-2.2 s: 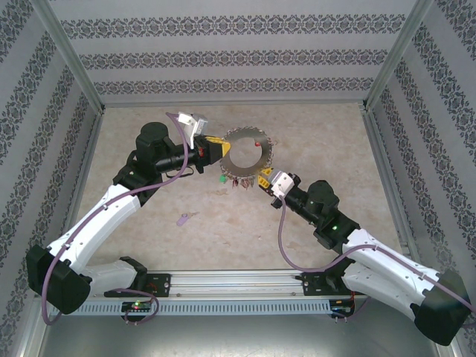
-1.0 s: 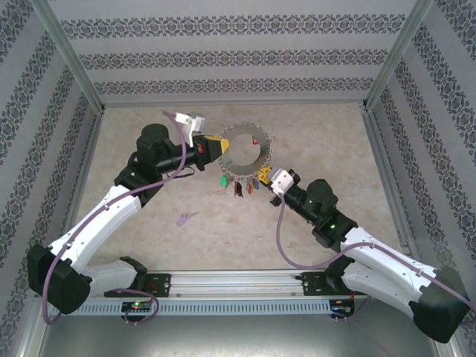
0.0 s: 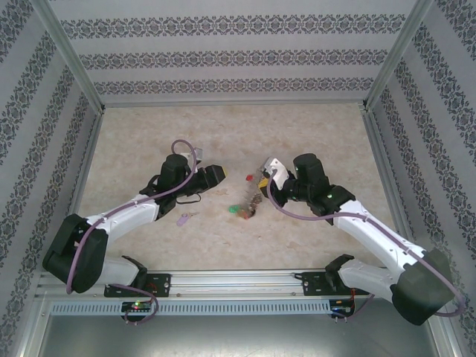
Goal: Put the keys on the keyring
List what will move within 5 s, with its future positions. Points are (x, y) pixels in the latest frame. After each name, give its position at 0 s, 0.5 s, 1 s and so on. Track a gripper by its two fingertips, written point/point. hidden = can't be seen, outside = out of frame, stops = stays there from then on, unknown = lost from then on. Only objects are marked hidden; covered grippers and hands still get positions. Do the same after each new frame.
large metal keyring disc with keys: (255, 187) (261, 199) (265, 206) (253, 208) stops
key with red tag: (250, 178) (254, 191) (256, 201) (245, 203) (245, 204) hidden hidden hidden hidden hidden hidden
robot's left gripper: (219, 177)/(226, 173) (216, 175)/(223, 173) (225, 176)/(231, 183) (237, 190)/(240, 198) (242, 194)/(244, 203) (249, 196)/(250, 203) (249, 200)/(249, 201) stops
robot's right gripper: (260, 186)/(260, 186) (262, 190)/(263, 189) (261, 197)/(261, 196) (254, 202)/(254, 201) (251, 199)/(251, 199) (251, 199)/(251, 198) (251, 200)/(251, 199) (252, 200)/(252, 200) (253, 202)/(253, 200) stops

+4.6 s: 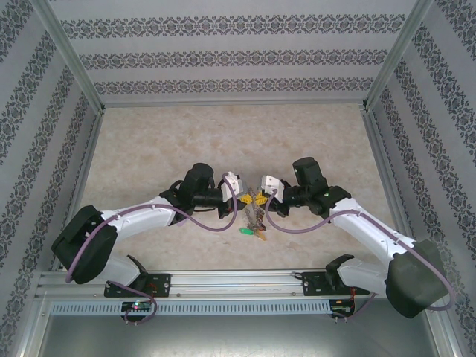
large metal keyring disc with keys: (254, 210) (253, 209) (252, 209) (252, 209) (251, 208) (247, 203) (234, 185) (222, 167) (219, 151) (208, 150) (208, 149)
key with red tag: hidden hidden hidden hidden hidden hidden hidden (209, 167) (214, 153) (196, 146) (195, 145)
robot's left gripper: (251, 201)/(251, 201) (252, 199)/(252, 203) (253, 200)/(253, 204) (253, 203)/(253, 203) (251, 201)/(251, 201) (246, 192)/(246, 192) (234, 175)/(234, 175) (221, 158)/(221, 158) (216, 141)/(216, 141) (208, 139)/(208, 139) (206, 139)/(206, 139)
robot's right gripper: (256, 203)/(256, 200) (256, 202)/(256, 202) (256, 203)/(256, 202) (256, 202)/(256, 202) (258, 202)/(259, 197) (262, 198)/(265, 192) (247, 214)/(249, 209) (225, 230)/(227, 225) (201, 235)/(202, 231) (177, 225)/(179, 218) (179, 219)/(181, 215)

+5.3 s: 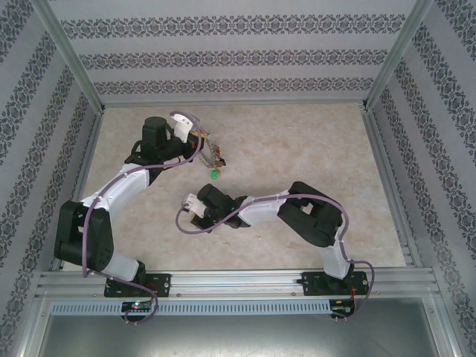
large metal keyring disc with keys: (208, 149) (207, 166) (213, 183) (220, 197) (220, 199) (219, 199) stops
key with red tag: (194, 145) (190, 165) hidden hidden hidden hidden hidden hidden hidden hidden hidden
key with purple tag: hidden hidden (268, 211) (268, 211) (268, 211) (268, 212) (273, 213) (276, 216) (277, 217) (275, 218) (270, 217)
robot's left gripper: (205, 138)/(205, 138) (205, 156)/(205, 156) (211, 175)/(211, 175) (221, 192)/(221, 192) (217, 191)/(217, 191) stops
robot's right gripper: (194, 219)/(195, 217) (241, 215)/(243, 213) (271, 200)/(277, 199) (265, 206)/(272, 206) (261, 207)/(267, 205) (259, 205)/(265, 204) (261, 203)/(267, 203) (272, 207)/(278, 207) (275, 214)/(282, 214) (269, 220)/(276, 220) (253, 208)/(259, 209)

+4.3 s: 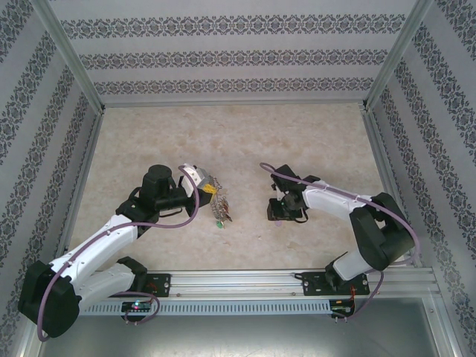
key with purple tag: (277, 218) (272, 217) (268, 217) (263, 216) (264, 221) (266, 223) stops
robot's right gripper: (272, 218)/(279, 218) (258, 217)/(265, 218) (252, 190)/(258, 191) (251, 200)/(257, 200) (262, 210)/(268, 211) (266, 220)/(272, 220) (260, 216)/(267, 214) (259, 217)/(266, 214) (261, 216)/(265, 215) (268, 211)/(270, 210) (267, 213)/(271, 212)

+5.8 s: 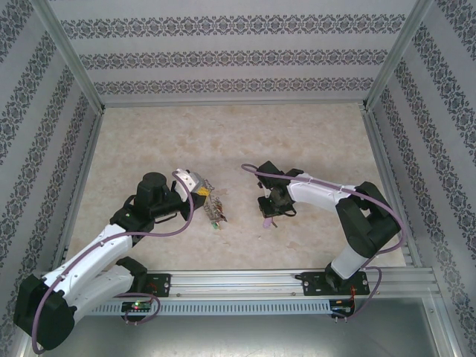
large metal keyring disc with keys: (212, 202) (212, 202) (212, 202) (212, 202) (212, 202) (215, 202) (223, 204) (230, 206) (240, 205) (249, 201) (253, 201)
robot's left gripper: (209, 193)/(209, 193) (209, 193)/(209, 193) (209, 193)/(209, 193) (209, 193)/(209, 193) (209, 193)/(209, 193) (209, 194)/(209, 194) (214, 196)/(214, 196) (228, 198)/(228, 198) (242, 196)/(242, 196) (249, 194)/(249, 194) (252, 195)/(252, 195)
robot's right gripper: (267, 214)/(271, 213) (268, 214)/(270, 213) (268, 214)/(270, 214) (269, 214)/(269, 214) (266, 214)/(266, 214) (254, 215)/(255, 215) (250, 210)/(251, 210) (261, 194)/(262, 194) (276, 187)/(277, 186) (285, 186)/(285, 185) (267, 195)/(267, 194)

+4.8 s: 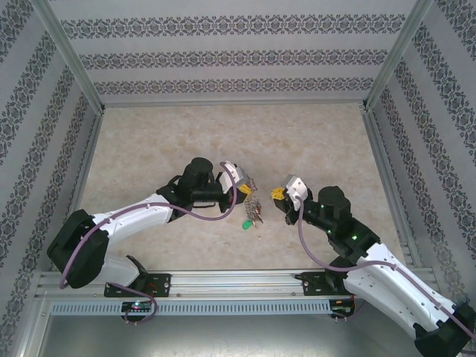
robot's right gripper: (272, 193)/(272, 193) (262, 194)/(262, 194) (257, 196)/(257, 195) (256, 191)/(257, 191) (255, 194)/(255, 193) (253, 192)/(253, 191) (256, 189)/(256, 189) (258, 186)/(259, 186) (258, 186)/(259, 186) (262, 189)/(262, 189) (263, 189)/(263, 189)

